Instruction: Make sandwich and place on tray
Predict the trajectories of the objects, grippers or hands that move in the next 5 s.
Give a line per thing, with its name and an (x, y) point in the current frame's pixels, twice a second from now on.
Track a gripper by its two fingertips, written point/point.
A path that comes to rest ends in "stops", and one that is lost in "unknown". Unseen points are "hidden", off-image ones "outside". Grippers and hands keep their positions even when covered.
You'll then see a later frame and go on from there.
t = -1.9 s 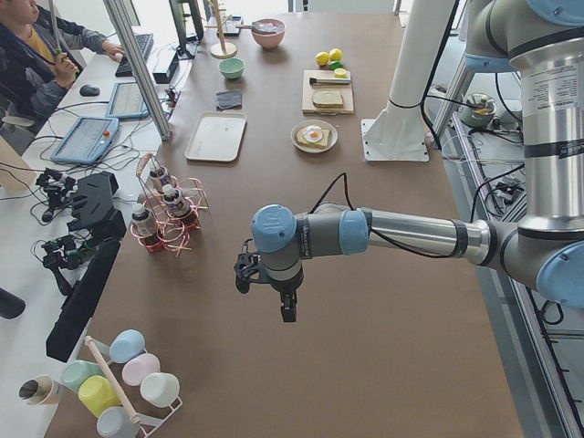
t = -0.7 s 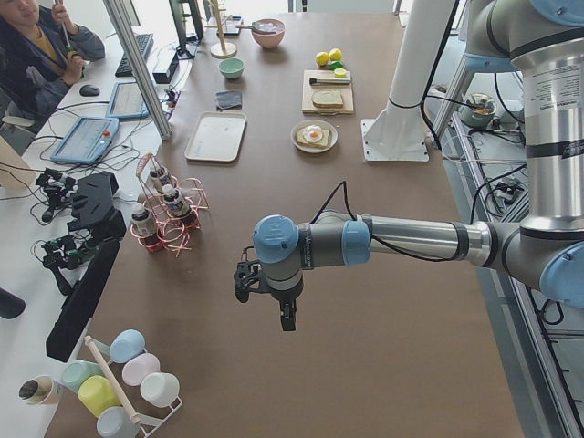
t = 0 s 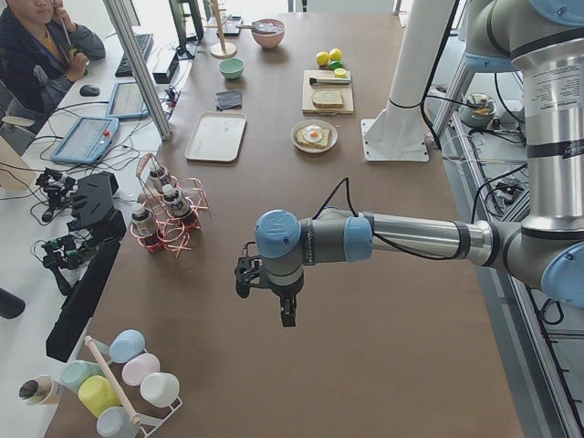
robot's left gripper: (291, 320)/(291, 287) (291, 317)/(291, 283) (291, 314)/(291, 281) (289, 312)/(290, 279) (285, 310)/(288, 277) stops
robot's right gripper: (305, 12)/(303, 4) (303, 13)/(300, 6) (301, 21)/(295, 15) (303, 32)/(297, 27) (307, 46)/(303, 42) (312, 69)/(310, 65) (318, 83)/(316, 79) (320, 91)/(320, 87) (321, 93)/(321, 90) stops

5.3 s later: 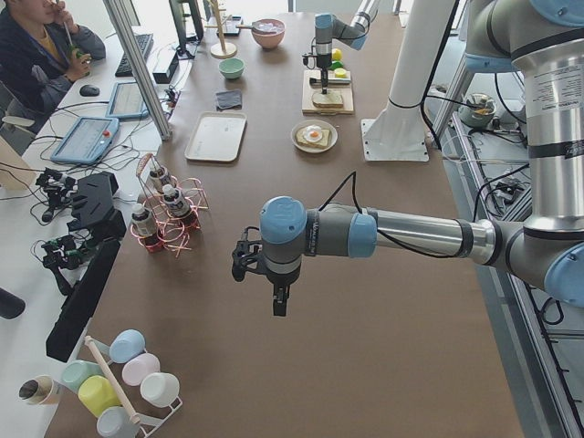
plain bread slice: (328, 99) (324, 99) (321, 103) (319, 112) (318, 119) (316, 125) (314, 130) (314, 131) (314, 131) (314, 131) hidden
robot's left gripper: (281, 310)/(285, 277) (281, 311)/(285, 278) (281, 309)/(285, 276) (281, 308)/(285, 275) (282, 308)/(286, 275) (291, 315)/(295, 282) (292, 316)/(296, 282) (292, 316)/(296, 282) (280, 278)/(285, 248) (273, 224)/(277, 198) (284, 182)/(287, 160)
robot's right gripper: (324, 95)/(323, 94) (321, 93)/(321, 92) (318, 95)/(318, 95) (316, 106)/(316, 106) (316, 115)/(316, 115) (314, 122)/(314, 122) (313, 125)/(313, 125) (312, 125)/(313, 123) (309, 116)/(310, 113) (301, 99)/(304, 96) (295, 84)/(298, 81)

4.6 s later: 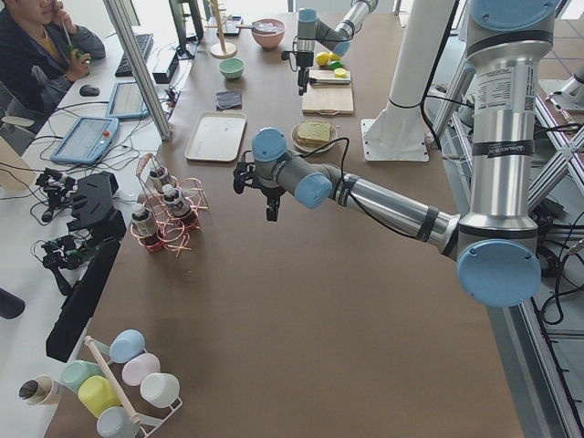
plain bread slice: (314, 131) hidden hidden hidden hidden (314, 131) (313, 128) (306, 125) (277, 120) (240, 118) (217, 120)
round white plate: (314, 136) (314, 136) (314, 136) (314, 136) (314, 136) (314, 136) (313, 133) (306, 129) (278, 124) (241, 122) (218, 125)
bread slice with fried egg: (313, 136) hidden hidden hidden hidden hidden hidden hidden hidden (235, 122) (217, 125)
robot's left gripper: (274, 217)/(277, 192) (286, 179)/(289, 157) (302, 163)/(304, 144) (309, 160)/(311, 147) (309, 159)/(311, 148) (310, 159)/(312, 150) (311, 152)/(312, 152) (307, 143)/(307, 142) (279, 136)/(279, 135) (242, 136)/(242, 136) (222, 138)/(222, 137)
robot's right gripper: (300, 97)/(303, 94) (295, 82)/(298, 79) (293, 66)/(294, 63) (296, 53)/(296, 50) (298, 52)/(298, 48) stops

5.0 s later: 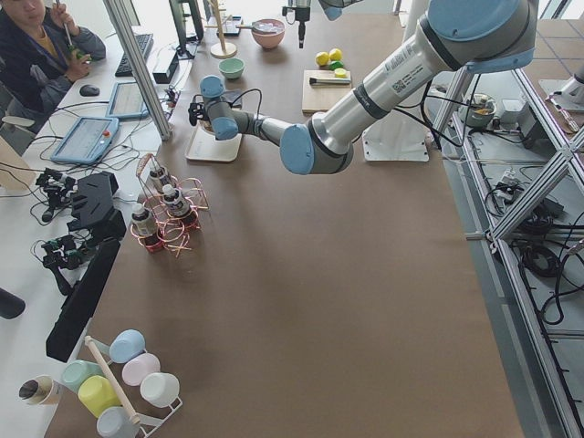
robot's left gripper: (222, 138)/(222, 137) (216, 140)/(216, 140) (216, 141)/(216, 140) (218, 142)/(218, 141) (217, 146)/(217, 141) (217, 152)/(218, 140) (228, 170)/(230, 158) (232, 187)/(239, 175) (238, 233)/(249, 217) (258, 283)/(270, 261) (267, 294)/(278, 271)
robot's right gripper: (300, 49)/(301, 45) (300, 49)/(300, 45) (300, 50)/(300, 46) (300, 50)/(300, 46) (300, 50)/(301, 46) (301, 51)/(301, 47) (301, 50)/(300, 46) (298, 40)/(296, 35) (299, 23)/(295, 17) (304, 14)/(299, 7) (305, 12)/(301, 5)

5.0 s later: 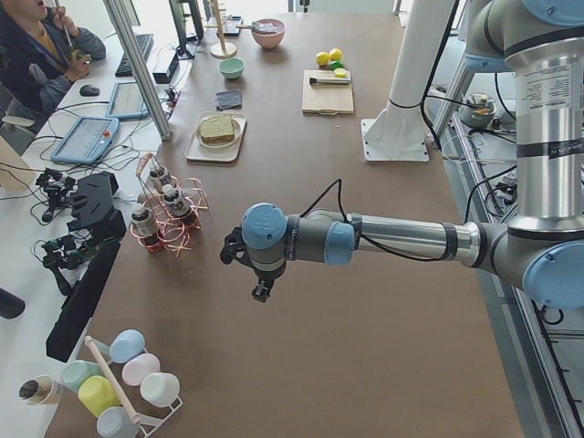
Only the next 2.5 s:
robot's left gripper: (267, 294)/(278, 271) (267, 306)/(279, 277) (265, 317)/(279, 287) stops

